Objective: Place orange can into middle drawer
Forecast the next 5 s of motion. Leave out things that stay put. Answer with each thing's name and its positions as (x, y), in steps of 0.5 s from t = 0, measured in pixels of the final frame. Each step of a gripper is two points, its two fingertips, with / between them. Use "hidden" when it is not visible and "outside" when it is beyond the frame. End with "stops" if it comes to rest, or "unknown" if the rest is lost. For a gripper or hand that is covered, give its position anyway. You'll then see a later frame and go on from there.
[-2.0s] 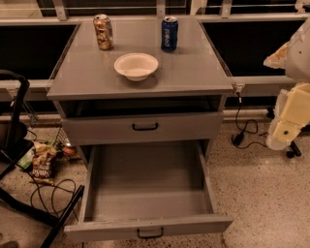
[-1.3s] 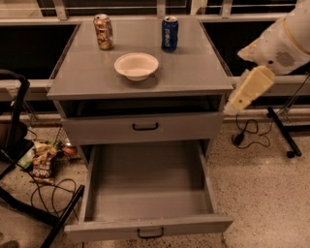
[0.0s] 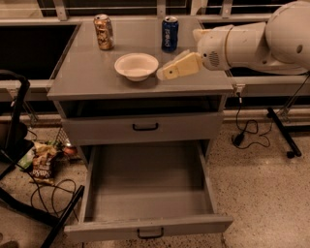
robot gripper: (159, 75)/(194, 32) (155, 68)/(191, 29) (151, 62)/(187, 25) (132, 43)/(170, 13) (119, 34)/(154, 10) (107, 29)/(140, 11) (99, 29)/(130, 12) (93, 28)/(122, 12) (89, 27)/(119, 14) (87, 26)/(116, 14) (84, 28)/(113, 15)

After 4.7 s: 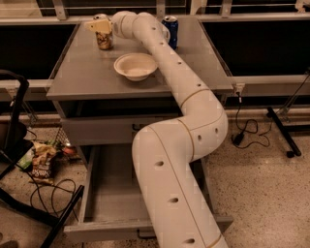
orange can: (103, 32) (103, 32) (103, 32) (100, 32) (100, 32) (98, 32) (98, 29) (109, 21) (121, 13) (138, 8) (166, 6)
robot gripper: (86, 26)/(115, 14) (83, 28)/(112, 16) (82, 30)/(108, 17) (87, 27)/(98, 21) (89, 26)/(96, 21) (87, 26)/(95, 21) (87, 24)/(95, 18) (98, 15)/(105, 11) (109, 7)/(116, 4) (125, 1)/(132, 0) (152, 0)/(162, 0)

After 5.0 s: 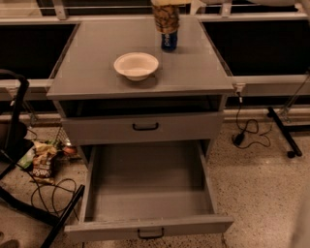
orange can: (166, 6) (176, 6) (171, 57) (166, 104) (165, 111) (166, 140) (165, 159) (159, 165) (152, 171) (150, 177) (148, 184)
robot gripper: (152, 0)/(162, 0) outside (160, 50)/(168, 43) (155, 100)/(164, 89) (155, 108)/(164, 96) (158, 141)/(163, 125) (158, 162)/(162, 144) (152, 169)/(156, 150) (145, 176)/(150, 157) (144, 183)/(149, 164) (143, 190)/(147, 171)

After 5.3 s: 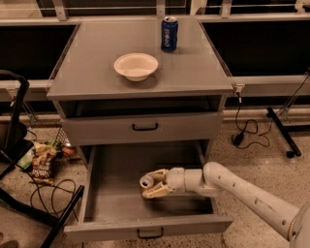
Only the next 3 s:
orange can: (147, 188) (148, 186) (151, 188) (154, 189) stops
robot gripper: (143, 195)/(146, 175) (143, 192)/(147, 173) (145, 197)/(150, 166) (148, 203)/(154, 161) (155, 203)/(153, 155) (170, 204)/(154, 149) (196, 209)/(171, 148)

